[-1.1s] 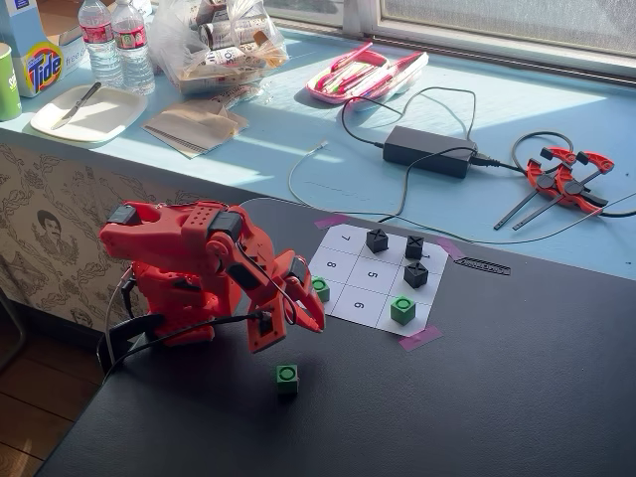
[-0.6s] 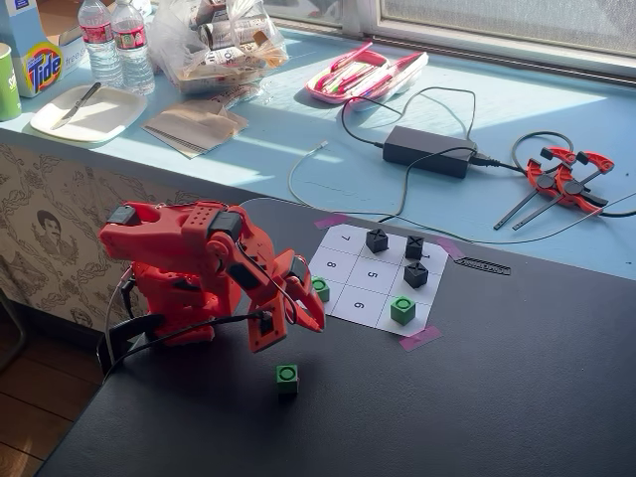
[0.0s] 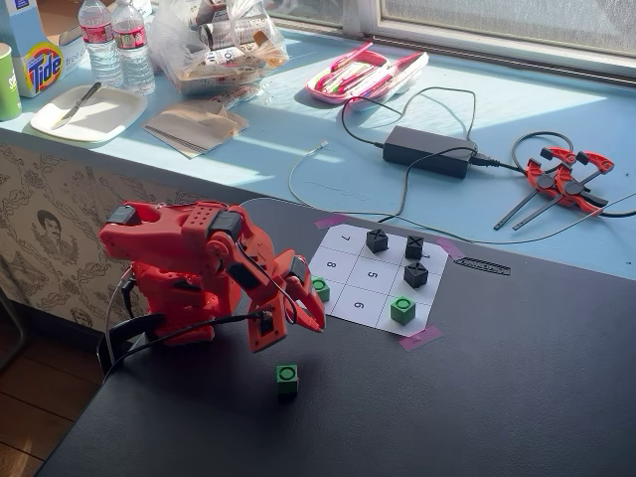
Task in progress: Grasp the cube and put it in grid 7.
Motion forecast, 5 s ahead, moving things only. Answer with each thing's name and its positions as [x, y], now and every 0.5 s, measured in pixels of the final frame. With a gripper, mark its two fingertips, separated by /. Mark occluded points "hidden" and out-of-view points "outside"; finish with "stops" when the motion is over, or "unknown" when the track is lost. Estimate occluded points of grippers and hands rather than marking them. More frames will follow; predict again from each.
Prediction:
green cube with circle mark: [287, 380] [287, 380] [287, 380] [287, 380] [287, 380] [287, 380] [287, 380] [298, 357] [325, 300] [341, 260] [340, 243]
red robot gripper: [319, 332]/[324, 329] [319, 332]/[324, 329] [314, 324]/[319, 321] [308, 317]/[313, 313] [303, 309]/[308, 305] [293, 338]/[307, 331] [283, 366]/[306, 356] [289, 362]/[314, 350] [317, 307]/[337, 294] [334, 267]/[349, 254] [334, 250]/[344, 237]

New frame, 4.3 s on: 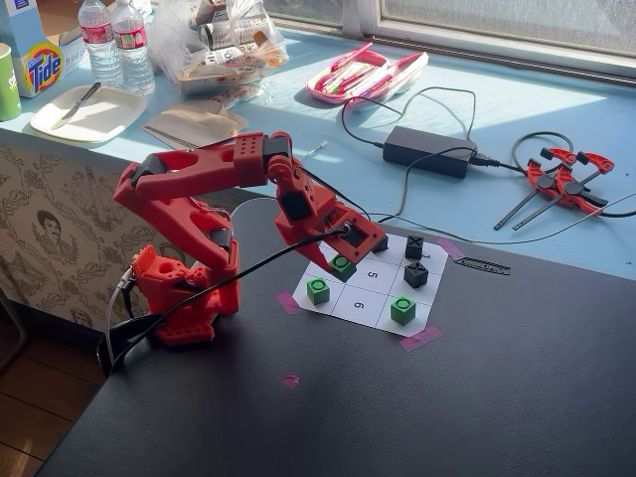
green cube with circle mark: [342, 266] [341, 250] [340, 233] [339, 223] hidden hidden hidden [344, 228] stops
red robot gripper: [334, 274]/[351, 261] [334, 257]/[346, 244] [334, 239]/[341, 227] [337, 235]/[341, 225] [344, 253]/[349, 244] [351, 270]/[356, 264] [345, 292]/[350, 288] [319, 322]/[324, 319] [309, 339]/[314, 336] stops

